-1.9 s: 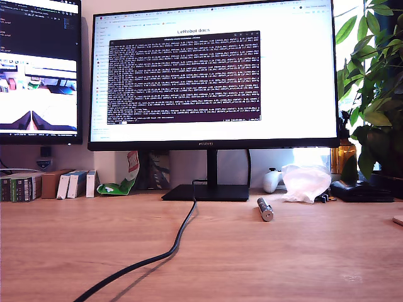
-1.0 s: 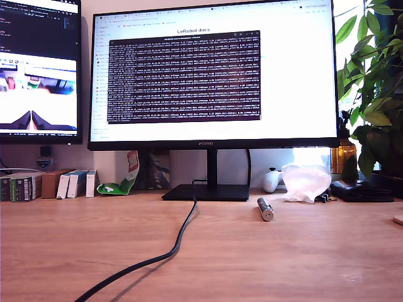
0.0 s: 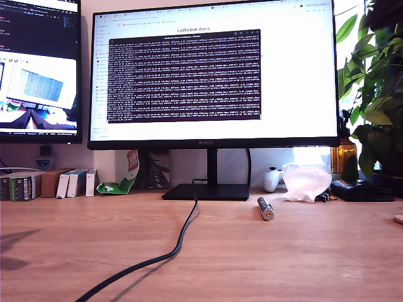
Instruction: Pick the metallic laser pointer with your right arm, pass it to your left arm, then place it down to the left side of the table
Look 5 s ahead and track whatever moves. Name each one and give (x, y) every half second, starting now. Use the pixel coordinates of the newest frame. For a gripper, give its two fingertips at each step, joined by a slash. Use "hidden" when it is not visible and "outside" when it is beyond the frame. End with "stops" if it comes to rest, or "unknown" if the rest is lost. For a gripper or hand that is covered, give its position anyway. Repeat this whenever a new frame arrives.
metallic laser pointer: (266, 209) (266, 209) (266, 209) (266, 209) (266, 209) (266, 209) (266, 209) (266, 209) (249, 208) (212, 193) (183, 109)
right gripper: outside (296, 152)/(323, 162) (269, 166)/(298, 173) (253, 186)/(284, 190) (253, 200)/(282, 204) (253, 208)/(281, 211) (253, 208)/(279, 211) (256, 212)/(278, 215) (250, 213)/(264, 211) (216, 199)/(227, 196) (188, 112)/(201, 111)

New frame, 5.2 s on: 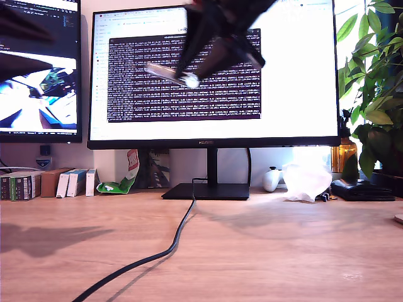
metallic laser pointer: (172, 75) (123, 56) (110, 25) (99, 16) (98, 17) (94, 26) (86, 47) (82, 57) (74, 88) (48, 133) (20, 146)
left gripper: (53, 66)/(54, 38) (68, 59)/(67, 31) (91, 38)/(90, 8) (94, 19)/(81, 0) (94, 18)/(85, 6) (95, 23)/(87, 15) (97, 35)/(87, 30) (93, 45)/(82, 42) (86, 80)/(75, 77) (63, 128)/(53, 126) (36, 146)/(26, 141)
right gripper: (176, 77)/(191, 77) (129, 60)/(145, 64) (115, 29)/(130, 36) (97, 17)/(113, 26) (94, 17)/(113, 25) (90, 15)/(110, 27) (84, 10)/(104, 32) (163, 62)/(167, 61) (226, 76)/(229, 77) (275, 64)/(279, 66) (326, 28)/(330, 32)

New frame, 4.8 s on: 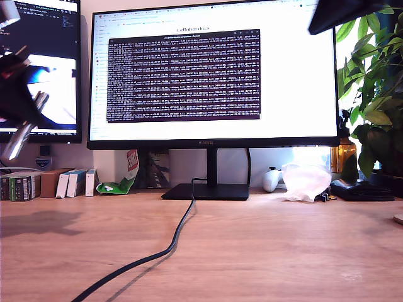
metallic laser pointer: (25, 126) (13, 182) (14, 211) (12, 221) (14, 229) (29, 194) (36, 182) (36, 195) (34, 212) (33, 228) (33, 230)
left gripper: (43, 123)/(33, 119) (23, 187)/(14, 180) (22, 219)/(13, 211) (17, 228)/(8, 221) (13, 230)/(4, 225) (31, 192)/(22, 187) (41, 179)/(29, 175) (40, 191)/(27, 189) (37, 207)/(24, 206) (35, 221)/(22, 222) (49, 187)/(40, 192)
right gripper: (309, 31)/(313, 34) (355, 25)/(358, 28) outside outside outside outside outside outside outside outside outside

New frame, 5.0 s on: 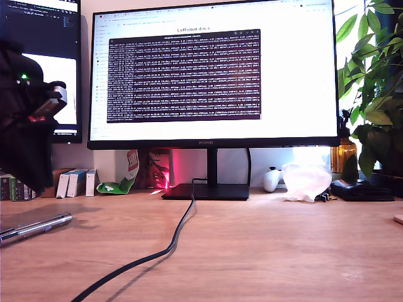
metallic laser pointer: (33, 230) (33, 230) (33, 230) (33, 230) (33, 230) (33, 230) (34, 232) (38, 236) (37, 235) (35, 232) (35, 232)
left gripper: (49, 188)/(40, 193) (48, 139)/(41, 140) (28, 33)/(22, 35) outside outside outside outside outside outside outside outside

